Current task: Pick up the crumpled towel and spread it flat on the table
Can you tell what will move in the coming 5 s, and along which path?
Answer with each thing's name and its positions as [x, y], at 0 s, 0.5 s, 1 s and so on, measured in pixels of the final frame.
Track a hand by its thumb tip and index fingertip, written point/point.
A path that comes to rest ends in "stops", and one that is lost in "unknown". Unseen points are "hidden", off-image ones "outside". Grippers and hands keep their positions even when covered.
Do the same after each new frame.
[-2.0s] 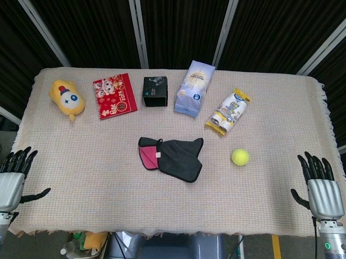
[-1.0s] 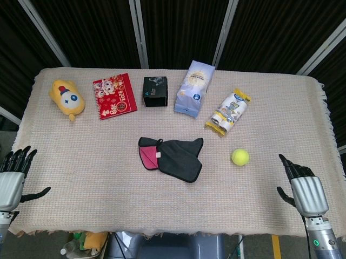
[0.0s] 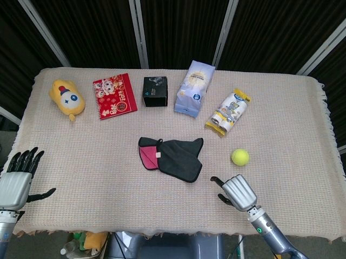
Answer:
left robot hand: [56, 189]/[44, 151] [58, 189]/[47, 152] [60, 190]/[50, 153] [60, 189]/[51, 152] [61, 190]/[52, 153] [62, 191]/[53, 154] [63, 191]/[55, 154] [65, 192]/[56, 154] stops
right robot hand: [219, 195]/[211, 179] [207, 189]/[202, 176] [200, 186]/[197, 173] [193, 183]/[189, 169] [192, 181]/[189, 167] [192, 181]/[190, 167] [198, 181]/[194, 168] [196, 181]/[193, 167] [191, 178]/[188, 166] [190, 174]/[189, 166] [189, 173]/[188, 165]

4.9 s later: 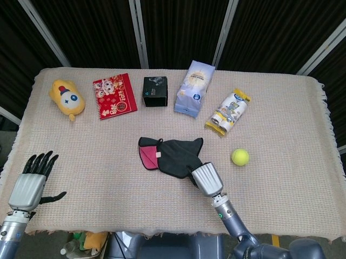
dark grey and pink towel: [173, 156] [172, 155] [174, 153] [176, 150] [173, 147] [167, 138] [164, 131] stops
left robot hand: [66, 192]/[58, 155] [66, 192]/[57, 155] [69, 190]/[61, 152] [73, 184]/[63, 147] [85, 171]/[74, 136] [94, 162]/[84, 129] [113, 158]/[103, 128] [127, 156]/[118, 129] [138, 157]/[128, 126] [146, 157]/[134, 124] [146, 151]/[132, 119]
right robot hand: [189, 174]/[188, 166] [189, 167]/[189, 159] [191, 147]/[192, 136] [182, 134]/[181, 122] [175, 124]/[174, 113] [166, 109]/[165, 97] [163, 105]/[163, 93] [161, 106]/[160, 95] [159, 108]/[158, 97] stops

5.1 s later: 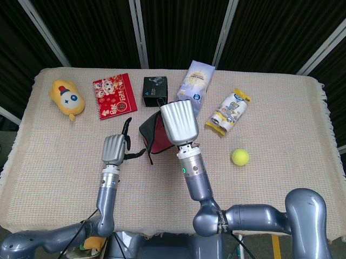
left robot hand: [145, 149]/[131, 118] [149, 149]/[136, 117] [152, 151]/[138, 119] [155, 152]/[142, 119] [157, 152]/[143, 119] [158, 151]/[145, 119] [152, 143]/[141, 115] [140, 136]/[130, 113] [134, 132]/[131, 128] [131, 126]/[128, 122] [131, 118]/[129, 114]
right robot hand: [160, 110]/[159, 99] [163, 110]/[162, 100] [163, 109]/[162, 98] [157, 112]/[156, 102] [156, 113]/[155, 103] [158, 114]/[157, 104] [159, 114]/[159, 104] [160, 114]/[159, 104] [162, 114]/[161, 104] [166, 113]/[165, 103] [172, 115]/[172, 105]

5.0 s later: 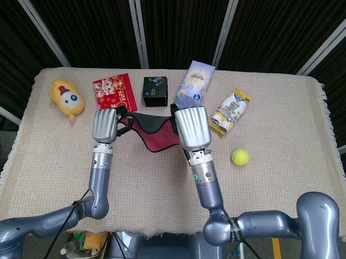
dark grey and pink towel: [160, 132] [160, 127] [162, 122] [168, 118] [174, 111] [179, 116] [178, 129] [177, 139] [178, 145] [178, 150] [179, 155]
left robot hand: [131, 118]/[129, 114] [130, 112]/[127, 107] [130, 108]/[128, 103] [139, 103]/[137, 98] [149, 101]/[147, 95] [155, 113]/[153, 107] [152, 132]/[150, 127] [150, 146]/[148, 141] [152, 159]/[150, 153] [151, 167]/[149, 162] [148, 173]/[146, 169]
right robot hand: [172, 115]/[172, 105] [182, 114]/[183, 103] [194, 107]/[197, 95] [200, 98]/[204, 86] [203, 91]/[207, 78] [206, 100]/[209, 88] [210, 120]/[212, 110] [213, 137]/[214, 127] [216, 149]/[217, 139] [217, 161]/[217, 152] [218, 170]/[218, 161]

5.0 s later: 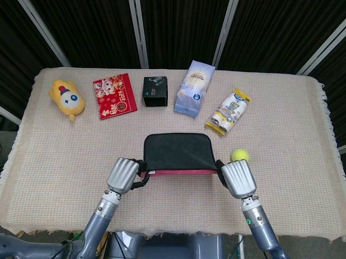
dark grey and pink towel: [179, 155] [179, 157] [180, 160] [182, 167] [183, 169] [183, 169] [183, 169] [183, 169] [182, 170] [180, 171] [179, 172]
left robot hand: [148, 173]/[146, 169] [148, 176]/[146, 172] [149, 183]/[148, 178] [150, 192]/[152, 174] [145, 190]/[154, 171] [144, 195]/[160, 178] [152, 205]/[169, 188] [158, 209]/[174, 194] [155, 212]/[170, 200] [150, 214]/[165, 202] [147, 215]/[162, 203]
right robot hand: [218, 170]/[218, 161] [217, 174]/[216, 165] [217, 178]/[216, 168] [221, 180]/[214, 160] [225, 179]/[216, 155] [227, 174]/[219, 149] [229, 168]/[222, 143] [232, 166]/[226, 141] [233, 167]/[227, 142] [232, 168]/[225, 143] [230, 169]/[223, 144]

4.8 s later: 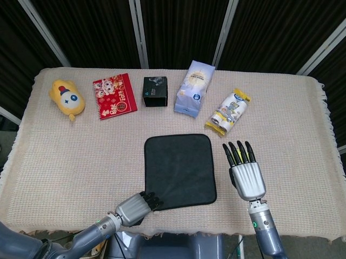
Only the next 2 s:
left robot hand: [148, 215]/[163, 203] [146, 215]/[161, 203] [147, 221]/[165, 195] [140, 211]/[153, 176] [105, 202]/[104, 164]
right robot hand: [230, 168]/[223, 144] [230, 169]/[224, 145] [232, 169]/[225, 145] [237, 171]/[231, 145] [260, 181]/[260, 152]

